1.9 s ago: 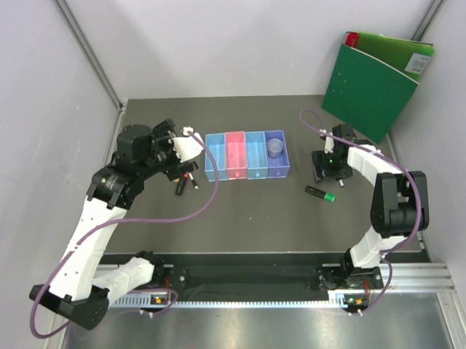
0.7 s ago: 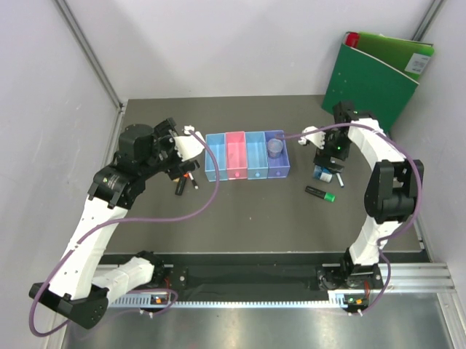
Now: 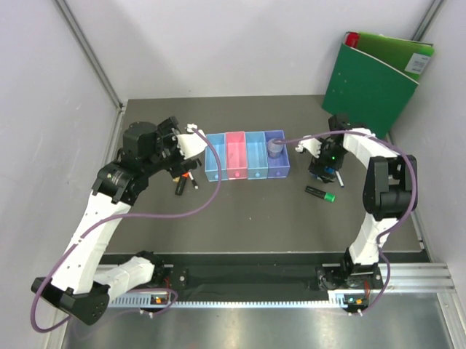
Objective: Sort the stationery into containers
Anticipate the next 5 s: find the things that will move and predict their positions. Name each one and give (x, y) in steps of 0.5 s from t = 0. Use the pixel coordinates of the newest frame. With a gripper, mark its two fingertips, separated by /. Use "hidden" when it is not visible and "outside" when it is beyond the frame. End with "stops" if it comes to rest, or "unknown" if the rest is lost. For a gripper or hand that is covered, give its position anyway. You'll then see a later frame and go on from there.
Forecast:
blue round jar: (325, 169) (325, 169) hidden hidden (304, 143) (303, 138) (306, 136) (308, 134) (309, 134) (311, 136) (297, 140)
robot's left gripper: (174, 131)/(190, 157) (175, 131)/(190, 157) (180, 132)/(197, 157) (227, 121)/(241, 145) (266, 132)/(277, 153) (282, 126)/(291, 145) (291, 127)/(299, 144) (302, 129)/(306, 146) (308, 132)/(312, 149) (308, 135)/(312, 149) (300, 139)/(306, 153)
robot's right gripper: (325, 182)/(330, 162) (324, 180)/(328, 168) (328, 165)/(335, 151) (313, 164)/(322, 145) (304, 156)/(313, 137) (306, 151)/(317, 132) (311, 150)/(322, 131) (312, 149)/(323, 129) (313, 147)/(324, 128) (311, 151)/(327, 127) (311, 158)/(330, 130)

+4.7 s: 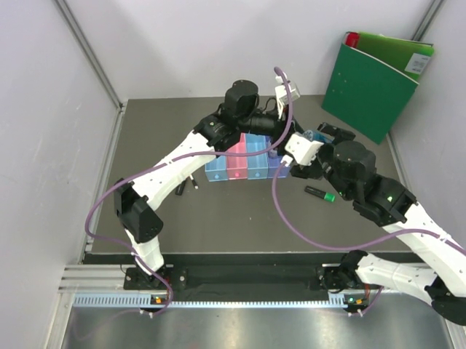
blue round jar: (312, 138) (283, 142) (256, 139) (254, 141) stops
robot's left gripper: (308, 137)/(312, 151) (271, 135)/(280, 149) (237, 131)/(247, 145) (244, 135)/(252, 149) (250, 133)/(257, 148) (250, 134)/(256, 148) (250, 133)/(257, 148) (250, 129)/(258, 146) (247, 125)/(257, 143) (195, 131)/(212, 151) (177, 166)/(193, 180)
robot's right gripper: (310, 153)/(329, 125) (318, 162)/(337, 134) (322, 161)/(341, 133) (324, 159)/(343, 132) (327, 162)/(346, 136) (329, 163)/(348, 136) (327, 165)/(347, 139) (326, 168)/(344, 141) (324, 183)/(338, 155) (325, 206)/(334, 181) (321, 207)/(330, 185)

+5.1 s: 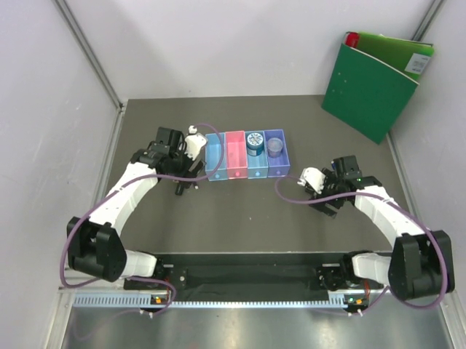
green-capped black highlighter: (320, 193) (320, 193) (320, 193) hidden hidden hidden (319, 129) (300, 127) (268, 125) (245, 134) (237, 148)
orange-capped black highlighter: (181, 182) (181, 182) (181, 182) (181, 182) (181, 182) (181, 182) (184, 184) (185, 168) (192, 144) (208, 135) (212, 134)
robot's left gripper: (177, 168)/(193, 181) (177, 170)/(194, 183) (177, 171)/(193, 184) (176, 183)/(190, 194) (175, 186)/(186, 194) (177, 187)/(185, 192) (179, 185)/(184, 188) (175, 174)/(179, 178) (179, 148)/(182, 154) (196, 135)/(197, 142) (200, 130)/(202, 137)
robot's right gripper: (324, 210)/(332, 190) (327, 207)/(333, 191) (328, 197)/(330, 193) (342, 165)/(345, 161) (351, 151)/(355, 147) (351, 143)/(354, 138) (340, 139)/(344, 134) (308, 140)/(311, 136) (269, 140)/(272, 138) (247, 143)/(250, 142) (234, 154)/(238, 152)

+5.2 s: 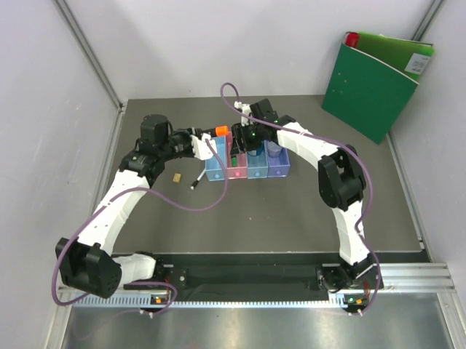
orange-capped black highlighter: (213, 133) (224, 139) (239, 142) (242, 140) (237, 147) (236, 148) (239, 151) (241, 154) stops
robot's left gripper: (202, 132)/(203, 139) (211, 134)/(211, 141) (233, 136)/(231, 141) (238, 133)/(236, 138) (231, 140)/(229, 145) (231, 143)/(229, 148) (232, 140)/(230, 147) (235, 134)/(230, 147) (222, 112)/(221, 126) (201, 136)/(206, 152) (196, 158)/(202, 172)
robot's right gripper: (231, 154)/(240, 151) (252, 123)/(265, 119) (313, 134)/(328, 131) (309, 154)/(323, 151) (315, 159)/(329, 157) (314, 158)/(328, 156) (314, 158)/(327, 157) (320, 159)/(334, 158) (326, 168)/(340, 168) (331, 171)/(344, 170) (331, 164)/(335, 163)

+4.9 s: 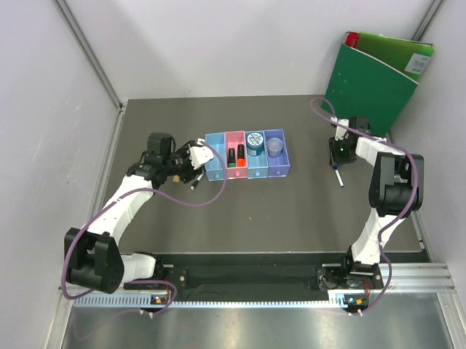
blue-capped white marker: (337, 174) (338, 171) (340, 156) (343, 138) (343, 138) (340, 138) (330, 135) (318, 131) (314, 132) (312, 137) (286, 136)
black-capped white marker: (198, 179) hidden hidden hidden (198, 179) (198, 178) (197, 175) (195, 170) hidden (209, 135) (217, 141)
robot's left gripper: (197, 157)/(202, 172) (194, 171)/(200, 184) (196, 191)/(200, 199) (192, 178)/(197, 186) (189, 177)/(195, 183) (188, 183)/(194, 188) (191, 183)/(192, 184) (183, 174)/(184, 175) (170, 141)/(171, 143) (191, 126)/(191, 128) (208, 134)/(208, 136)
robot's right gripper: (331, 164)/(337, 163) (329, 163)/(330, 163) (339, 123)/(340, 123) (339, 123)/(340, 123) (339, 123)/(340, 123) (338, 123)/(339, 123) (318, 119)/(319, 118) (311, 115)/(311, 115) (307, 115)/(308, 115) (305, 121)/(306, 121) (285, 120)/(286, 120)

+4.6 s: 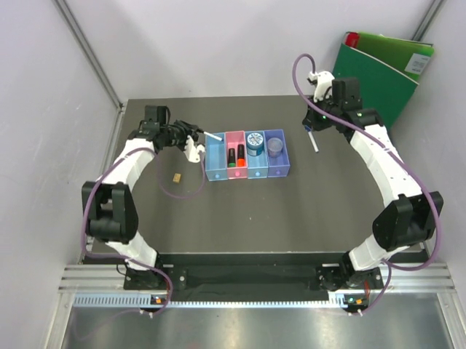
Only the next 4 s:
blue-capped white marker: (312, 139) (276, 135) (227, 139) (210, 152) (220, 158) stops
black-capped white marker: (209, 135) (220, 144) (206, 153) (202, 160) (200, 159) (201, 155) (204, 150) (207, 148) (208, 148)
robot's left gripper: (197, 128)/(197, 130) (209, 137)/(209, 139) (194, 145)/(194, 147) (190, 152)/(190, 154) (189, 152)/(189, 154) (189, 151)/(189, 153) (196, 143)/(196, 145) stops
robot's right gripper: (305, 122)/(306, 122) (269, 119)/(270, 118) (219, 125)/(219, 125) (201, 137)/(202, 137) (206, 136)/(215, 132) (216, 131)/(222, 128) (207, 148)/(212, 144) (205, 154)/(210, 150) (209, 153)/(209, 153)

